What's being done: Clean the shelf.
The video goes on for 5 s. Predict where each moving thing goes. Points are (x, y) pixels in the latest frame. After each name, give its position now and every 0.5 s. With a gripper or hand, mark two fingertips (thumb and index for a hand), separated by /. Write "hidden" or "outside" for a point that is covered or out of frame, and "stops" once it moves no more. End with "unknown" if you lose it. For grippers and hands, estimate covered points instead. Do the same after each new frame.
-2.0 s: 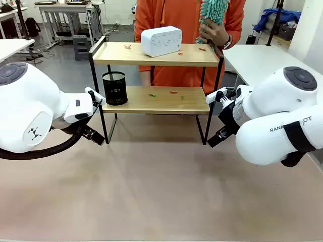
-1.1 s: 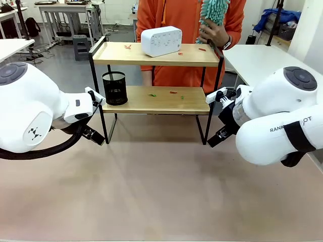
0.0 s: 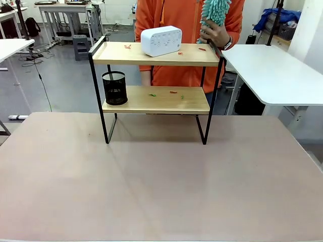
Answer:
turquoise microfiber duster: (217, 5) (237, 11) (248, 58) (246, 59) (247, 61) (248, 62) (250, 64) (250, 65) (251, 65) (251, 65) (254, 68)
hand on the right: (220, 19)/(206, 20) (231, 31)/(218, 33) (234, 63)/(223, 71) (234, 65)/(223, 72) (234, 66)/(223, 73) (234, 66)/(223, 74) (235, 67)/(223, 75) (235, 67)/(223, 75) (235, 67)/(223, 76) (236, 67)/(223, 77) (221, 102)/(221, 109)
robot's right gripper: outside outside outside outside outside (287, 69)/(283, 42) (266, 73)/(261, 48) (268, 71)/(264, 50) (264, 70)/(262, 56) (261, 66)/(261, 62) (263, 67)/(262, 64)

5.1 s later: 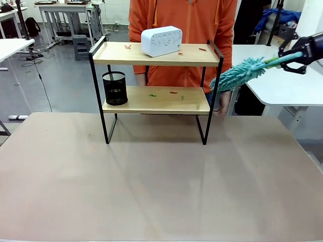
turquoise microfiber duster: (255, 69) (308, 85) (317, 112) (316, 111) (316, 111) (316, 111) (298, 71) (281, 31) (267, 9) (256, 17) (240, 31)
white power strip: (161, 41) (161, 41) (161, 41) (163, 38) (173, 19) (182, 1) (183, 1) (185, 2) (186, 3) (188, 3) (194, 2)
hand on the right: (218, 110)/(221, 117) (208, 105)/(210, 113) (213, 93)/(216, 101) (234, 46)/(241, 51) (211, 23)/(210, 26) (189, 0)/(179, 0) (190, 2)/(179, 0) (192, 4)/(179, 0) (193, 5)/(179, 0) (195, 6)/(182, 0) (200, 5)/(187, 0)
robot's right gripper: (267, 68)/(266, 65) outside outside outside outside outside outside outside (281, 18)/(277, 17) (274, 26)/(270, 26) (253, 44)/(249, 43)

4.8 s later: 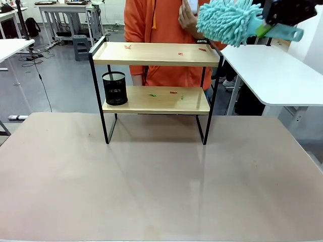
turquoise microfiber duster: (246, 26) (232, 38) (218, 47) (194, 47) (163, 46) (140, 47) (166, 48) (225, 54) (278, 63) (319, 83) (318, 102)
white power strip: (192, 3) (197, 2) (201, 1) (200, 1) hidden hidden hidden (201, 1) (201, 1) (201, 1) (178, 17)
forked orange scrap: (128, 47) (128, 47) (128, 47) (128, 47) (127, 47) (111, 50) (93, 87) (92, 164) stops
small orange scrap: (180, 53) (180, 53) (180, 53) (170, 53) (144, 53) (118, 56) hidden (126, 159) stops
thin red scrap: (202, 49) hidden hidden hidden hidden hidden hidden (139, 148) stops
hand on the right: (198, 6)/(185, 0) (203, 4)/(190, 0) (207, 2)/(194, 0) (206, 2)/(193, 0) (207, 4)/(194, 0) (209, 5)/(196, 0) (208, 4)/(196, 0) (207, 2)/(195, 0) (207, 2)/(195, 0) (206, 2)/(194, 0) (190, 11)/(180, 10)
robot's right gripper: (261, 36)/(258, 36) (246, 48)/(242, 48) (227, 61)/(224, 60) (206, 62)/(202, 61) (171, 58)/(167, 57) (154, 62)/(151, 60) (189, 58)/(186, 56) (266, 58)/(268, 55) outside outside outside

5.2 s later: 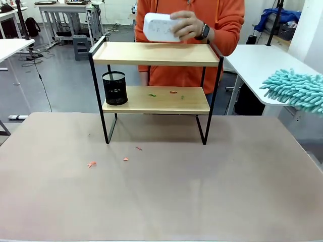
turquoise microfiber duster: (319, 96) (319, 96) (319, 96) (318, 98) (315, 103) (288, 132) (251, 130) (238, 117) (219, 102) (209, 99) (204, 102)
white power strip: (164, 28) (163, 39) stops
black mesh pen holder: (115, 89) (115, 89) (116, 88) (132, 69) (168, 22) (184, 7) (182, 10) (185, 8) (195, 6) (204, 6) (204, 5)
hand on the right: (180, 17)/(171, 16) (163, 11)/(176, 4) (134, 67)/(131, 75) (135, 50)/(134, 62) (174, 6)/(170, 14) (172, 0)/(195, 3) (171, 1)/(191, 3) (174, 0)/(193, 1) (185, 0)/(203, 0) (196, 0)/(208, 0) (194, 0)/(204, 2)
robot's right gripper: outside outside outside outside outside outside (281, 148)/(279, 147) (261, 133)/(259, 132) (233, 113)/(230, 112) (221, 116)/(218, 115) (216, 121)/(213, 120)

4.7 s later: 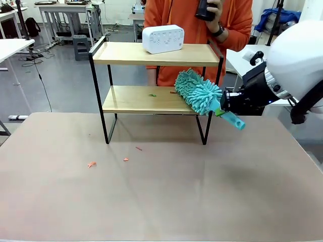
turquoise microfiber duster: (207, 100) (201, 103) (186, 105) (171, 107) (167, 125) (201, 122) (266, 117) (311, 118) (321, 118) stops
black mesh pen holder: (207, 6) (201, 4) (198, 4) (195, 4) (196, 5) (197, 5) (198, 5) (198, 5) (197, 6) (181, 22) (149, 57)
green scrap: (152, 95) (152, 95) (143, 97) (133, 98) (113, 144) (110, 158) stops
red scrap: (173, 92) hidden hidden hidden (109, 152) stops
small green scrap: hidden hidden hidden hidden hidden hidden hidden (265, 176) (271, 184) (276, 189) (276, 189)
hand on the right: (198, 0)/(207, 1) (192, 0)/(202, 4) (189, 0)/(198, 2) (185, 0)/(195, 1) (186, 0)/(195, 1) (187, 0)/(196, 1) (188, 0)/(197, 2) (188, 0)/(197, 2) (187, 0)/(196, 2) (179, 12)/(184, 15) (149, 46)/(150, 50)
robot's right gripper: (219, 116)/(216, 115) (213, 121)/(210, 120) (192, 124)/(190, 124) (184, 125)/(181, 124) (185, 138)/(183, 137) (225, 138)/(224, 136) outside outside outside outside outside

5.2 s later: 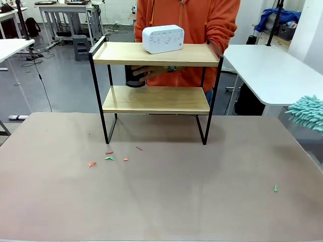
turquoise microfiber duster: (321, 117) (308, 103) (295, 88) (275, 104) (255, 119) (247, 117) (245, 107) (244, 106) (243, 106) (241, 109) (237, 113)
black mesh pen holder: (135, 73) (132, 77) (129, 81) stops
robot's left gripper: outside outside/(3, 90) (35, 51)/(71, 76) (48, 62)/(80, 85) (123, 92)/(138, 106) (127, 105)/(151, 119) (124, 117)/(147, 128) (133, 129)/(138, 131) (133, 129)/(138, 132) (133, 130)/(138, 132) (128, 135)/(133, 138)
robot's right gripper: outside outside outside outside outside (319, 114)/outside (317, 106)/(322, 103) (316, 105)/(321, 102) (315, 106)/(320, 103) (308, 109)/outside (292, 84)/(311, 51)

